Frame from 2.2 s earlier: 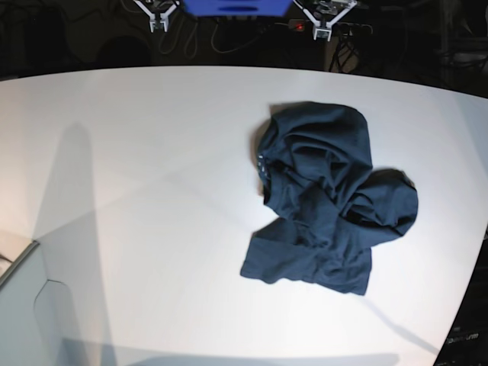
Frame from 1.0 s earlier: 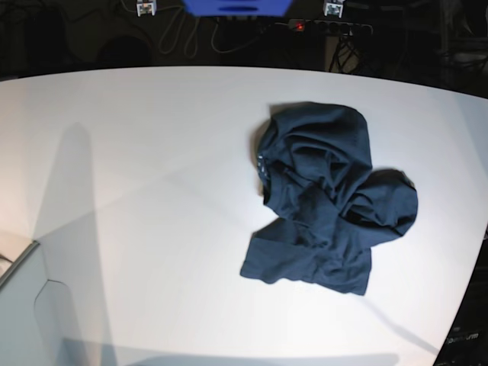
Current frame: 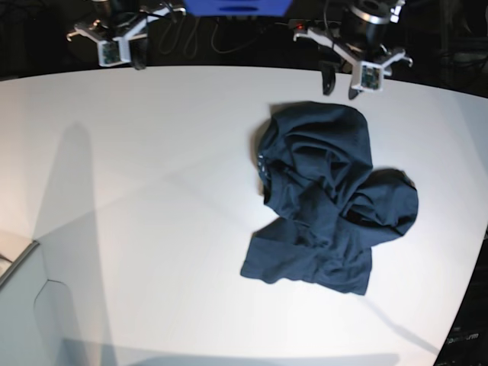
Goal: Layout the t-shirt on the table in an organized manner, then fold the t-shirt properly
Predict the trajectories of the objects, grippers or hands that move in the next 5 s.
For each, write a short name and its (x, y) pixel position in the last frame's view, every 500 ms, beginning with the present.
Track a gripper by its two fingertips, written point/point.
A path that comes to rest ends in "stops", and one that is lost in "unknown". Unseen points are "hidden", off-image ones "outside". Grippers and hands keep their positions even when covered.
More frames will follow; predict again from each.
dark blue t-shirt: (327, 201) (327, 201) (327, 201) (327, 202) (329, 199) (335, 187) (336, 180) (299, 175) (249, 168) (237, 167) (236, 169)
robot's left gripper: (351, 90)/(330, 86) (410, 140)/(370, 144) (442, 170)/(412, 184) (418, 186)/(389, 198) (405, 180)/(403, 181) (407, 138)/(404, 138) (402, 127)/(399, 127) (428, 146)/(425, 147) (406, 134)/(403, 135) (399, 133)/(396, 133) (410, 156)/(407, 157)
robot's right gripper: (145, 63)/(143, 64) (200, 74)/(180, 79) (229, 90)/(209, 96) (234, 93)/(214, 101) (274, 119)/(256, 127) (280, 146)/(259, 156) (251, 148)/(244, 151) (147, 199)/(144, 199) (107, 190)/(103, 189) (99, 186)/(73, 180) (159, 126)/(133, 126)

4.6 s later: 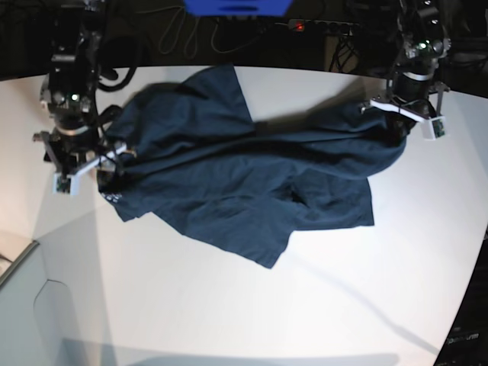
dark blue t-shirt: (237, 167) (235, 170) (242, 177) (248, 193) (255, 217) (257, 235) (249, 204) (257, 168) (264, 156) (263, 152) (263, 149)
robot's left gripper: (399, 134)/(397, 134) (411, 161)/(408, 161) (423, 220)/(421, 221) (431, 224)/(428, 225) (447, 235)/(444, 237) (434, 305)/(432, 307) (421, 191)/(419, 192) (430, 123)/(428, 124) (423, 108)/(421, 109) (425, 111)/(411, 120) (438, 140)/(420, 151)
robot's right gripper: (109, 175)/(82, 170) (159, 122)/(133, 123) (144, 127)/(142, 127) (91, 180)/(89, 180) (56, 197)/(54, 197) (52, 217)/(50, 216) (55, 181)/(53, 180) (98, 136)/(96, 136) (103, 104)/(101, 104) (108, 99)/(107, 99) (109, 100)/(107, 100)

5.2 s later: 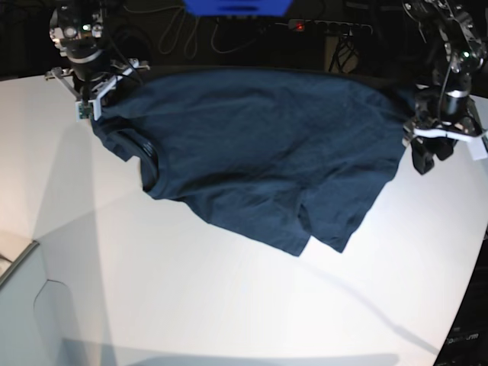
dark blue t-shirt: (263, 149) (267, 153) (260, 158) (250, 154) (246, 154) (246, 154) (236, 169) (227, 185) (219, 195) (221, 207) (222, 198)
robot's left gripper: (438, 159)/(421, 171) (413, 167)/(397, 179) (453, 144)/(439, 159) (452, 135)/(438, 149) (444, 101)/(429, 114) (435, 93)/(421, 106) (435, 93)/(421, 106) (436, 97)/(422, 111) (421, 109)/(406, 122) (386, 119)/(368, 129) (359, 125)/(340, 133)
robot's right gripper: (109, 101)/(107, 101) (114, 132)/(92, 133) (79, 160)/(52, 157) (80, 181)/(52, 178) (203, 202)/(173, 213) (190, 229)/(163, 238) (197, 220)/(176, 228) (184, 245)/(182, 246) (150, 309)/(147, 309) (60, 312)/(58, 312) (47, 251)/(44, 250)

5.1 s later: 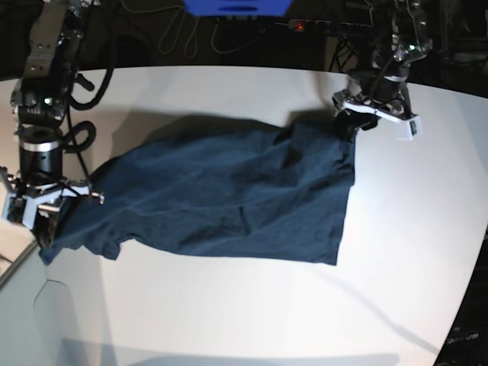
robot's left gripper: (362, 127)/(343, 136) (373, 156)/(356, 167) (349, 147)/(335, 155) (345, 149)/(343, 150) (359, 148)/(344, 155) (354, 139)/(339, 147) (353, 142)/(341, 148) (366, 142)/(354, 149) (352, 142)/(340, 149) (347, 148)/(346, 149) (364, 203)/(364, 204)
robot's right gripper: (49, 245)/(46, 245) (52, 239)/(49, 239) (54, 236)/(52, 236) (54, 236)/(52, 236) (55, 235)/(52, 235) (55, 234)/(52, 234) (56, 231)/(53, 230) (56, 231)/(53, 231) (59, 228)/(57, 228) (59, 228)/(56, 228) (54, 250)/(52, 249)

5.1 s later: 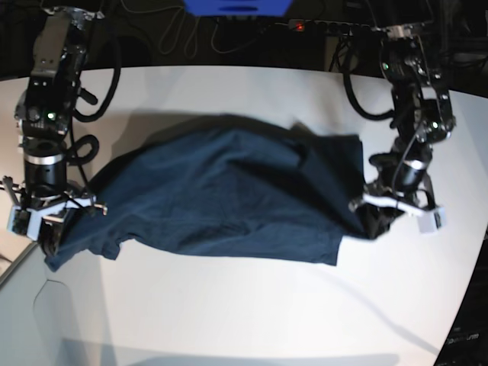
dark blue t-shirt: (220, 198) (205, 201) (203, 185) (208, 175) (209, 172) (216, 209) (213, 216) (210, 203) (211, 191) stops
robot's left gripper: (372, 229)/(371, 229) (375, 209)/(374, 210) (431, 154)/(430, 155) (412, 105)/(411, 106) (351, 155)/(351, 156) (337, 214)/(336, 214) (371, 220)/(370, 220) (409, 139)/(409, 140) (409, 125)/(408, 125) (405, 124)/(404, 124) (405, 127)/(404, 128)
robot's right gripper: (53, 252)/(50, 252) (35, 195)/(33, 194) (53, 129)/(51, 129) (62, 104)/(60, 103) (96, 155)/(94, 154) (116, 225)/(115, 224) (77, 190)/(75, 190) (55, 118)/(53, 117) (61, 103)/(46, 99) (83, 150)/(63, 148) (108, 178)/(90, 180)

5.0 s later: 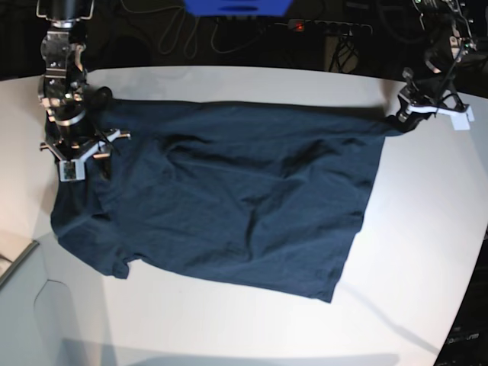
robot's left gripper: (405, 127)/(404, 128) (406, 133)/(405, 134) (406, 141)/(406, 142) (406, 144)/(406, 145) (406, 143)/(406, 144) (406, 143)/(406, 144) (402, 140)/(402, 141) stops
robot's right gripper: (108, 178)/(90, 180) (103, 191)/(85, 193) (122, 172)/(104, 176) (71, 176)/(53, 177) (92, 150)/(74, 154) (90, 145)/(81, 147) (78, 147)/(77, 147) (81, 152)/(60, 154) (98, 147)/(75, 153) (98, 148)/(75, 153) (88, 146)/(83, 147)

